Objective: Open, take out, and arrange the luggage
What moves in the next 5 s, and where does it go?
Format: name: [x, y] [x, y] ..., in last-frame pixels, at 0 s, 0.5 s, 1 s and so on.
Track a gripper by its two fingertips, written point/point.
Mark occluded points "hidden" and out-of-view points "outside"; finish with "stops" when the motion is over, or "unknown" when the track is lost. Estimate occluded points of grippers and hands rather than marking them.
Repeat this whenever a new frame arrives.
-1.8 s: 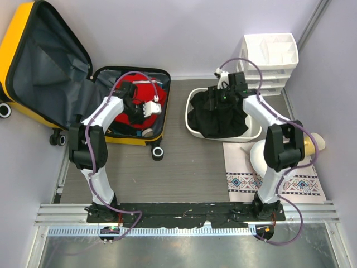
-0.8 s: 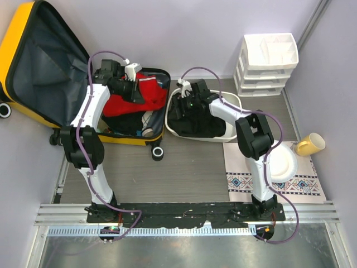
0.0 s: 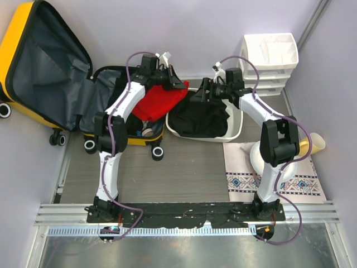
yellow suitcase: [81, 82] [81, 82] [81, 82] [85, 83] [87, 85] stops
white plastic basin: [204, 115] [204, 115] [205, 115] [213, 116] [218, 116] stops
red folded garment: [160, 102] [161, 101] [163, 100] [172, 99] [173, 98] [170, 95] [185, 93] [193, 98] [205, 102] [205, 102] [210, 103]
crumpled black garment: [199, 115] [199, 115] [199, 115] [208, 117] [213, 116] stops
black folded garment: [126, 109] [126, 109] [126, 109] [132, 110] [138, 111] [138, 111] [139, 111] [140, 110] [142, 108] stops
robot's left gripper: [186, 87]/[187, 87] [189, 84]/[189, 84] [185, 82]/[191, 78] [147, 82]/[158, 80] [148, 101]/[158, 96] [150, 103]/[158, 98] [146, 96]/[156, 92] [167, 99]/[176, 97] [171, 103]/[181, 99] [179, 110]/[186, 106] [188, 105]/[188, 106]
robot's right gripper: [190, 100]/[199, 102] [175, 97]/[182, 100] [178, 100]/[178, 100] [196, 103]/[197, 104] [195, 101]/[196, 101] [187, 92]/[188, 93] [202, 86]/[203, 87] [216, 97]/[217, 97] [228, 100]/[230, 101] [228, 103]/[230, 103] [233, 102]/[234, 102]

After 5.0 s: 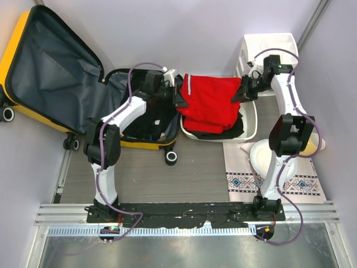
yellow suitcase: [88, 85] [88, 85] [88, 85] [83, 85] [80, 85] stops
white plastic basin: [218, 116] [218, 116] [217, 116] [211, 112] [207, 110] stops
red folded garment: [210, 103] [215, 108] [217, 110] [208, 106] stops
crumpled black garment: [213, 116] [214, 116] [214, 116] [207, 113] [203, 111] stops
black folded garment: [143, 108] [143, 108] [143, 108] [137, 105] [132, 105] [132, 105] [132, 105] [132, 105] [132, 105] [132, 105] [127, 104]
small black garment with white tag: [162, 117] [162, 117] [162, 117] [159, 114] [153, 112] stops
robot's left gripper: [187, 105]/[188, 105] [197, 111]/[203, 113] [182, 106]/[196, 109] [175, 101]/[189, 104] [164, 96]/[180, 100] [132, 93]/[149, 94] [128, 96]/[140, 96] [134, 80]/[144, 79] [146, 85]/[155, 86] [147, 87]/[150, 87] [143, 80]/[143, 80]
robot's right gripper: [232, 102]/[234, 102] [242, 109]/[243, 110] [239, 114]/[240, 114] [230, 113]/[232, 113] [226, 111]/[227, 111] [228, 111]/[239, 110] [222, 102]/[233, 101] [209, 87]/[219, 87] [209, 89]/[219, 89] [208, 90]/[219, 90] [196, 87]/[205, 88]

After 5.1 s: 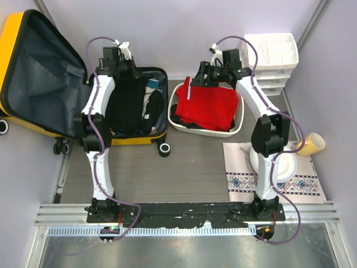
black folded garment: [126, 103] [129, 105] [130, 106] [131, 106] [127, 106] [130, 105] [135, 107] [139, 108] [142, 108] [145, 108] [157, 102]
robot's left gripper: [141, 76]/[141, 76] [138, 79]/[147, 78] [144, 94]/[152, 94] [147, 92]/[154, 92] [149, 91]/[149, 91] [157, 87]/[158, 87] [164, 93]/[164, 93] [166, 92]/[166, 92] [172, 93]/[172, 93] [154, 92]/[162, 96] [123, 114]/[133, 110]
robot's right gripper: [191, 85]/[199, 86] [176, 85]/[184, 87] [174, 86]/[182, 88] [174, 87]/[182, 88] [172, 85]/[180, 87] [161, 83]/[168, 87] [163, 84]/[170, 88] [162, 85]/[169, 89] [163, 88]/[168, 92] [169, 92]/[169, 92] [179, 79]/[179, 79]

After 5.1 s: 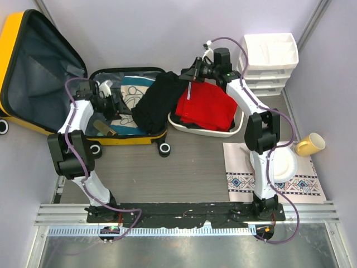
black folded garment: [158, 102] [167, 99] [169, 98] [170, 99] [172, 97] [177, 95] [200, 99] [203, 103] stops
robot's left gripper: [123, 117]/[133, 113] [139, 113]/[148, 107] [146, 120]/[155, 110] [150, 117]/[156, 107] [153, 101]/[154, 101] [162, 87]/[163, 87] [186, 87]/[186, 87] [178, 96]/[188, 97] [146, 107]/[158, 106] [149, 123]/[159, 122] [151, 118]/[152, 117]
robot's right gripper: [181, 78]/[181, 78] [191, 77]/[192, 77] [193, 76]/[194, 77] [194, 77]/[195, 77] [195, 75]/[195, 76] [202, 71]/[202, 72] [229, 91]/[229, 91] [226, 113]/[233, 114] [225, 89]/[238, 90] [217, 87]/[229, 89] [210, 83]/[222, 84]

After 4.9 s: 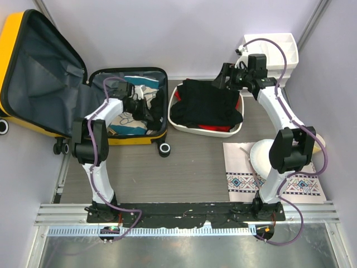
small black garment with white tag: [156, 111] [155, 99] [194, 79] [203, 87] [199, 88] stops
cream and teal cartoon towel: [134, 106] [134, 106] [134, 106] [134, 106] [134, 106] [134, 106] [134, 106] [134, 106] [138, 102] [141, 99] [145, 97]
robot's left gripper: [152, 120]/[153, 120] [152, 96]/[153, 96] [194, 79]/[194, 79] [214, 85]/[214, 85] [172, 90]/[181, 88] [140, 91]/[150, 89] [132, 112]/[143, 116] [126, 124]/[134, 132] [131, 126]/[131, 126] [139, 104]/[139, 104] [149, 91]/[149, 91]
robot's right gripper: [212, 84]/[224, 85] [209, 83]/[220, 85] [220, 82]/[231, 85] [240, 83]/[251, 88] [224, 89]/[234, 91] [202, 110]/[211, 109] [204, 94]/[215, 92] [205, 89]/[216, 87] [204, 88]/[215, 87] [203, 87]/[213, 86] [177, 89]/[185, 89]

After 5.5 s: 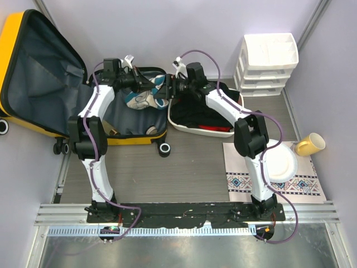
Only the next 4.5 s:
cream and teal cartoon towel: [148, 95] [150, 94] [168, 87] [196, 93] [205, 96] [202, 96] [204, 97] [207, 98] [207, 100] [213, 105]
robot's left gripper: [156, 86]/[156, 86] [157, 84]/[158, 84] [149, 76]/[153, 70] [149, 83]/[155, 79] [160, 93]/[168, 94] [147, 90]/[155, 88] [147, 91]/[155, 89] [147, 90]/[155, 89] [146, 93]/[153, 91] [144, 95]/[152, 93]
robot's right gripper: [155, 97]/[164, 97] [159, 90]/[159, 90] [175, 77]/[175, 77] [229, 96]/[229, 96] [225, 99]/[237, 99] [185, 95]/[195, 88] [200, 96]/[211, 92] [231, 95]/[244, 93] [187, 106]/[198, 98] [197, 121]/[205, 112]

